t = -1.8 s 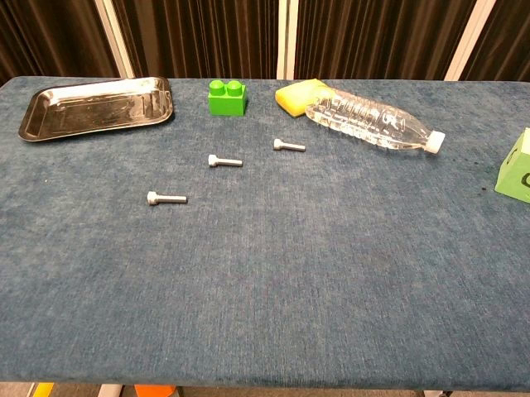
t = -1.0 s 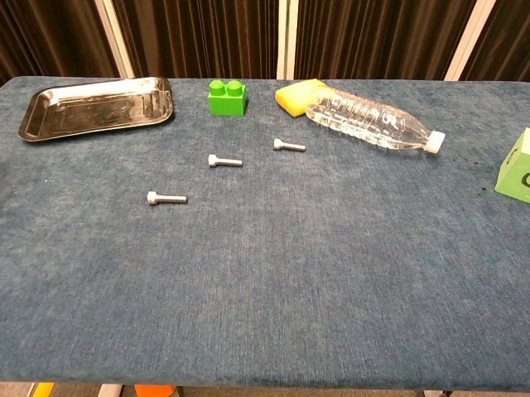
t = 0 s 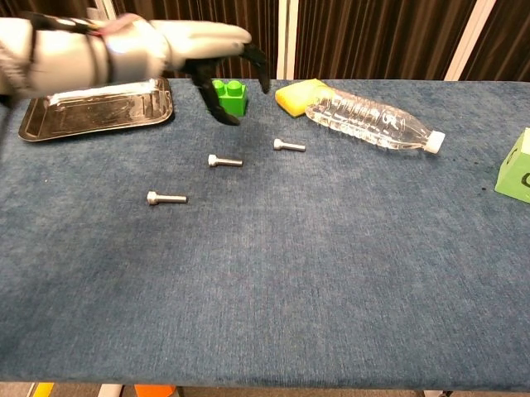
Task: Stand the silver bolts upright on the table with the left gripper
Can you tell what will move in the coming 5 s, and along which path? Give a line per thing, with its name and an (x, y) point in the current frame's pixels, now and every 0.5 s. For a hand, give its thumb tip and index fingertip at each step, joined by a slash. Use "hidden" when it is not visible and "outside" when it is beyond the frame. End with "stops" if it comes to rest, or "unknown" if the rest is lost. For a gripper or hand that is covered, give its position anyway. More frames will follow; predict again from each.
silver bolt: (288, 146) (288, 146) (288, 146) (289, 150) (288, 152) (290, 149) (293, 145) (287, 139) (278, 136) (273, 134) (270, 135)
white robot hand with black fingers: (238, 123)/(266, 91) (277, 138)/(292, 122) (284, 146)/(293, 136) (292, 157)/(299, 149) (298, 159)/(300, 152) (298, 155)/(301, 149) (301, 145)/(301, 140) (294, 136)/(293, 131) (282, 131)/(282, 125) (275, 124)/(274, 121) (271, 116)/(267, 114)

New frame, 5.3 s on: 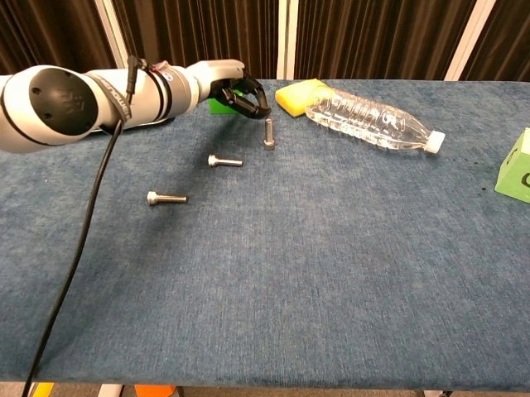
silver bolt: (224, 161) (224, 161) (224, 161) (224, 161) (225, 162) (229, 153) (227, 152) (222, 154) (214, 155) (210, 159) (210, 160)
white robot hand with black fingers: (269, 112)/(265, 111) (231, 102)/(237, 97) (230, 151)/(233, 141) (235, 164)/(236, 153) (237, 170)/(238, 162) (240, 152)/(240, 147) (235, 145)/(233, 140) (229, 146)/(228, 141) (214, 146)/(214, 142) (209, 149)/(211, 146) (206, 151)/(209, 148)

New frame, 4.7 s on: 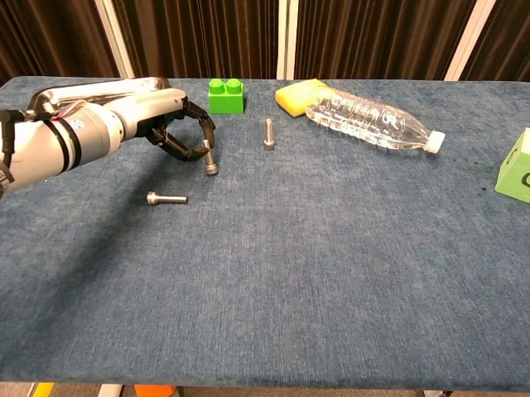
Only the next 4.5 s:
white robot hand with black fingers: (207, 150)/(210, 147) (205, 152)/(208, 149) (178, 170)/(183, 164) (171, 194)/(176, 185) (177, 206)/(181, 197) (176, 198)/(180, 191) (171, 185)/(175, 180) (165, 186)/(173, 178) outside outside

